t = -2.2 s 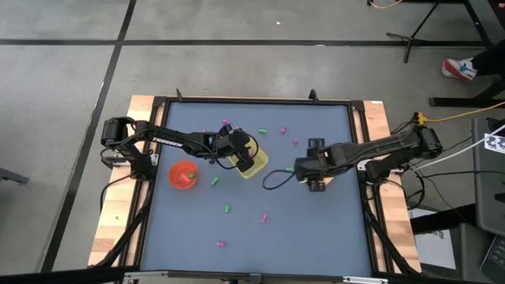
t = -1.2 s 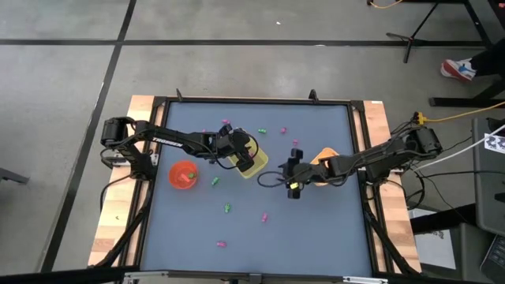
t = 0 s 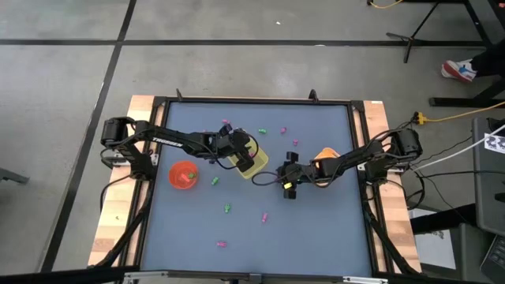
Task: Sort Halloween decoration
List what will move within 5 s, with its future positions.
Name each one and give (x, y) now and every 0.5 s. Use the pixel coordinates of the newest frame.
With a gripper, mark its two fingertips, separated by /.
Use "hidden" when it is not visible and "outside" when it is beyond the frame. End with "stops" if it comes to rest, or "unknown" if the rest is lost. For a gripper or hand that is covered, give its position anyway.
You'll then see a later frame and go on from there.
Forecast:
robot's left gripper: (248, 142)/(251, 147) (248, 140)/(251, 146) (230, 133)/(233, 139) (203, 143)/(206, 149) (202, 148)/(204, 155) stops
robot's right gripper: (275, 179)/(276, 171) (275, 177)/(276, 174) (275, 177)/(275, 174) (268, 174)/(268, 171) (249, 166)/(250, 162) (248, 161)/(248, 157) (249, 157)/(249, 150) (249, 158)/(249, 148) (249, 155)/(250, 145) (257, 134)/(259, 124) (266, 127)/(267, 118)

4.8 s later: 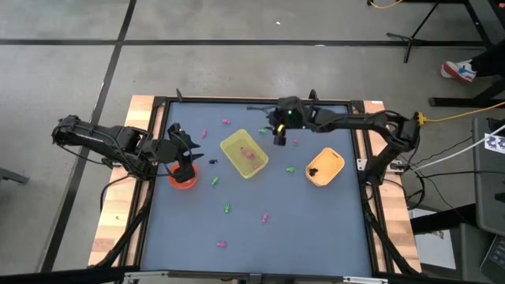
green toy figure: (262, 131) (262, 131) (262, 131) (262, 131) (262, 130) (262, 125) (252, 123) (245, 133) (241, 148) stops
robot's left gripper: (202, 148)/(204, 155) (202, 148)/(204, 155) (202, 148)/(204, 155) (202, 148)/(204, 155) (202, 148)/(204, 155) (205, 148)/(207, 155) (214, 143)/(216, 151) (228, 145)/(229, 154) (240, 150)/(240, 158) stops
robot's right gripper: (265, 128)/(266, 119) (264, 131)/(265, 122) (264, 135)/(265, 127) (263, 135)/(264, 128) (263, 130)/(264, 128) (265, 127)/(265, 126) (255, 122)/(255, 121) (247, 131)/(247, 130) (244, 148)/(244, 148) stops

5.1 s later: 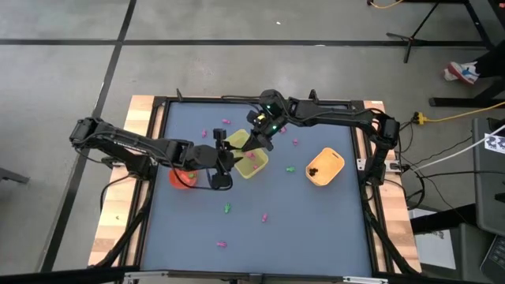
green toy figure: (239, 151) (238, 151) (238, 152) (238, 153) (238, 153) hidden hidden hidden hidden hidden (177, 178)
robot's left gripper: (242, 149)/(243, 157) (243, 148)/(243, 155) (243, 149)/(243, 154) (243, 151)/(243, 152) (237, 153)/(237, 155) (201, 174)/(202, 176) (185, 174)/(185, 176) (181, 167)/(185, 174) (193, 152)/(200, 158) (197, 127)/(203, 130) (200, 127)/(206, 130)
robot's right gripper: (243, 152)/(243, 151) (242, 151)/(242, 151) (242, 152)/(242, 151) (242, 151)/(242, 150) (245, 155)/(244, 151) (249, 149)/(250, 144) (249, 147)/(250, 142) (249, 148)/(251, 142) (254, 149)/(255, 144) (266, 148)/(266, 142) (274, 149)/(274, 142)

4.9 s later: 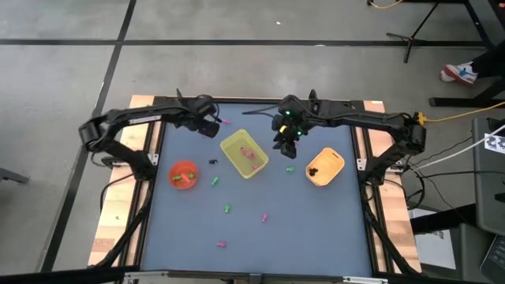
robot's left gripper: (198, 125)/(205, 128) (204, 132)/(210, 135) (205, 134)/(210, 136) (207, 135)/(208, 135) (209, 131)/(209, 131) (221, 127)/(221, 128) (237, 139)/(237, 139) (237, 142)/(238, 143) stops
robot's right gripper: (273, 148)/(274, 141) (274, 149)/(275, 143) (273, 147)/(274, 141) (273, 147)/(274, 141) (273, 147)/(274, 141) (273, 147)/(274, 141) (273, 147)/(274, 141) (273, 148)/(274, 141) (273, 148)/(274, 141) (286, 158)/(286, 151) (292, 167)/(292, 160)

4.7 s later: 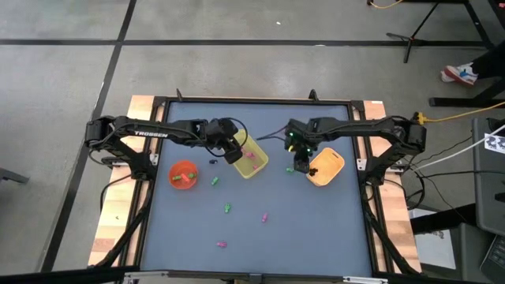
green toy figure: (290, 170) hidden hidden hidden hidden hidden hidden hidden (252, 169) stops
robot's left gripper: (236, 139)/(240, 145) (236, 139)/(240, 145) (236, 139)/(240, 145) (236, 139)/(240, 145) (235, 137)/(239, 143) (245, 140)/(247, 147) (248, 158)/(247, 166) (255, 160)/(254, 169) (255, 162)/(254, 170) (255, 165)/(254, 171) (254, 167)/(254, 169)
robot's right gripper: (294, 164)/(295, 158) (290, 169)/(289, 163) (288, 171)/(288, 164) (290, 174)/(289, 167) (289, 172)/(289, 168) (284, 170)/(284, 167) (271, 164)/(271, 162) (256, 168)/(255, 165) stops

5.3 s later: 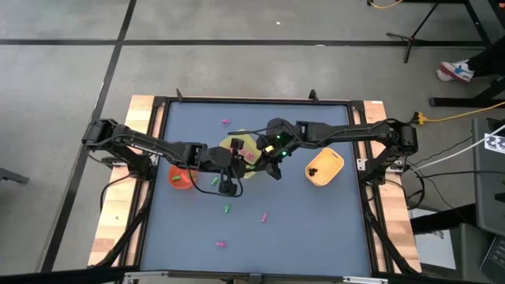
green toy figure: (250, 167) hidden hidden hidden hidden hidden hidden (188, 181) stops
robot's left gripper: (254, 167)/(254, 169) (254, 167)/(253, 169) (237, 191)/(237, 192) (197, 193)/(197, 195) (184, 172)/(185, 174) (184, 170)/(186, 176) (194, 172)/(197, 178) (224, 187)/(226, 193) (233, 226)/(232, 234) (225, 241)/(223, 249) (224, 242)/(222, 248)
robot's right gripper: (254, 169)/(253, 167) (254, 172)/(253, 165) (266, 176)/(266, 168) (266, 171)/(267, 163) stops

